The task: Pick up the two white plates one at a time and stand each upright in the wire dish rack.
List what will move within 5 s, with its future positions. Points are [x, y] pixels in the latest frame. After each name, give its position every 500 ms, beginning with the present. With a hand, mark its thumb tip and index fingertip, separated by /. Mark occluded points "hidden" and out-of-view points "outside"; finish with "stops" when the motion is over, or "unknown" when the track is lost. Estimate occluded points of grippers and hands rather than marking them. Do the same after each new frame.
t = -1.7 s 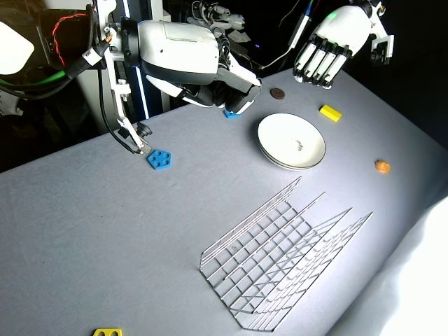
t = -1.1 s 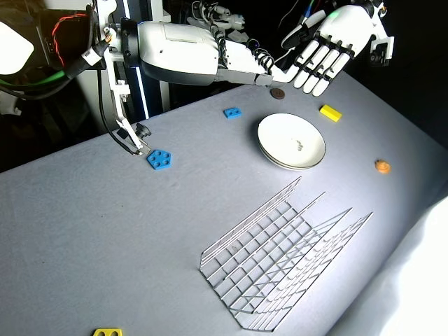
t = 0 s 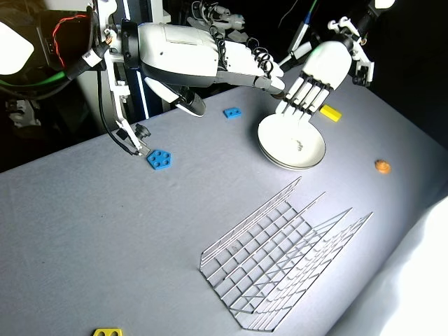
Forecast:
white plate: [292, 140] [292, 140] [292, 140] [292, 140] [292, 140] [290, 143] [284, 147] [286, 150] stops
left robot hand: [202, 113]/[281, 76] [204, 106]/[282, 75] [206, 99]/[282, 75] [208, 94]/[283, 74] [208, 97]/[285, 76] [208, 97]/[284, 77] [207, 99]/[283, 79] [218, 115]/[290, 87] [226, 138]/[286, 116] [236, 153]/[288, 133] [251, 159]/[294, 140]
right robot hand: [279, 65]/[279, 113] [281, 72]/[284, 119] [283, 80]/[289, 125] [285, 86]/[293, 129] [283, 86]/[290, 129] [279, 88]/[284, 132] [271, 90]/[271, 136] [261, 95]/[266, 139] stops

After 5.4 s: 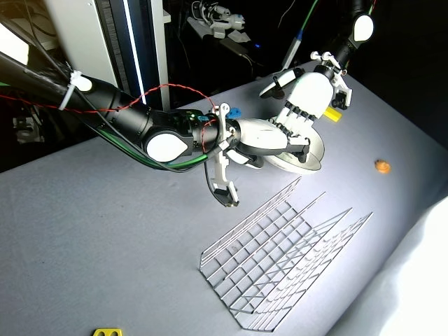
white plate: [286, 150] [286, 150] [285, 149] [286, 147] [286, 142] [288, 135] [295, 121] [301, 112] [295, 118] [292, 139] [293, 167]
left robot hand: [261, 165]/[298, 145] [263, 163]/[288, 147] [263, 160]/[282, 147] [265, 156]/[284, 144] [267, 148]/[288, 138] [270, 136]/[292, 128] [280, 117]/[301, 113] [289, 101]/[311, 102] [286, 96]/[313, 100] [286, 107]/[314, 116] [289, 128]/[317, 142]
right robot hand: [260, 96]/[266, 139] [261, 95]/[266, 139] [264, 92]/[271, 137] [277, 82]/[287, 127] [291, 73]/[301, 117] [299, 68]/[313, 113] [306, 62]/[319, 110] [307, 60]/[317, 111] [305, 68]/[315, 115] [299, 77]/[312, 121] [294, 84]/[309, 127]

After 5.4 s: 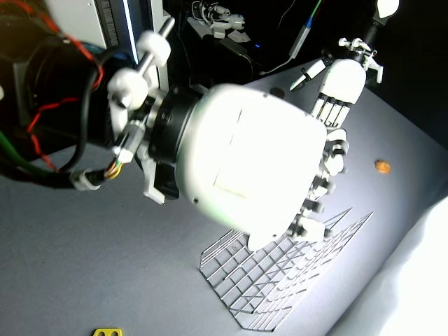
white plate: [294, 189] [295, 204] [301, 226] [302, 242] [300, 252] [296, 257] [291, 256] [286, 256] [282, 257] stops
left robot hand: [292, 145]/[320, 162] [290, 166]/[322, 183] [291, 189]/[328, 209] [292, 204]/[330, 227] [294, 212]/[328, 236] [293, 216]/[324, 242] [290, 216]/[319, 241] [287, 218]/[314, 240] stops

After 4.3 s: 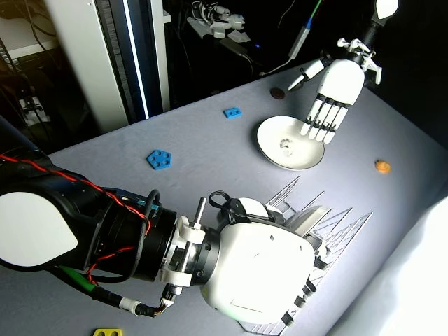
left robot hand: [283, 218]/[310, 239] [284, 220]/[311, 240] [285, 221]/[311, 241] [285, 221]/[311, 242] [285, 222]/[311, 242] [284, 219]/[309, 241] [292, 206]/[313, 239] [293, 198]/[334, 249] [306, 176]/[378, 240] [303, 161]/[381, 207] [288, 156]/[353, 169]

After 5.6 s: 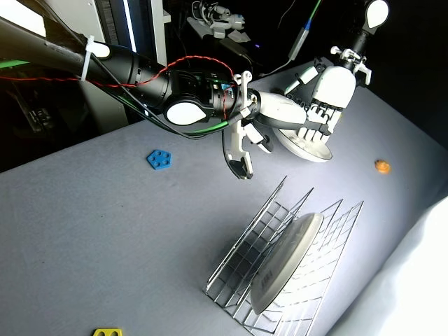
white plate: [302, 139] [302, 140] [302, 140] [299, 140] [295, 141] [291, 131] [302, 123] [311, 129] [303, 142] [291, 154] [278, 175]
left robot hand: [270, 150]/[320, 123] [274, 149]/[316, 129] [278, 148]/[313, 134] [276, 146]/[306, 136] [275, 143]/[298, 138] [278, 130]/[301, 126] [288, 114]/[312, 118] [298, 111]/[323, 119] [293, 119]/[318, 127] [281, 128]/[308, 139] [269, 148]/[295, 160]
right robot hand: [285, 93]/[301, 136] [285, 93]/[301, 136] [285, 93]/[301, 136] [285, 92]/[302, 136] [286, 90]/[304, 136] [303, 82]/[315, 137] [319, 76]/[328, 134] [318, 76]/[328, 132] [317, 76]/[328, 131] [314, 77]/[329, 130] [307, 80]/[328, 129]

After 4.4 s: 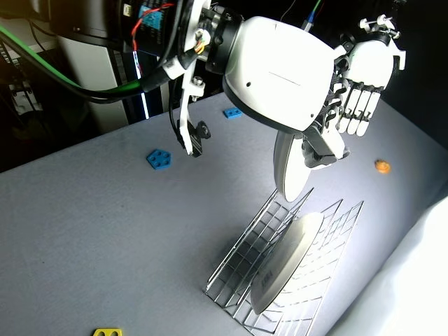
white plate: [286, 263] [286, 263] [286, 263] [287, 263] [292, 266] [293, 267] [294, 268] [296, 273] [299, 277] [301, 279] [305, 281]
white plate: [295, 150] [279, 171] [276, 192] [272, 201] [279, 205] [281, 209] [280, 214] [279, 220] [278, 224] [279, 226] [281, 228]
wire dish rack: [283, 260] [283, 260] [283, 260] [283, 260] [288, 263] [290, 265] [290, 265] [290, 265] [290, 265] [292, 265] [294, 267]
left robot hand: [284, 124]/[311, 135] [270, 145]/[295, 157] [268, 162]/[294, 175] [266, 170]/[293, 182] [274, 175]/[301, 187] [276, 181]/[303, 194] [277, 190]/[303, 202] [278, 197]/[302, 210] [277, 201]/[301, 213] [275, 201]/[305, 215] [272, 199]/[314, 216]
right robot hand: [316, 76]/[330, 130] [308, 80]/[328, 129] [305, 83]/[328, 129] [305, 84]/[328, 129] [305, 85]/[328, 129] stops

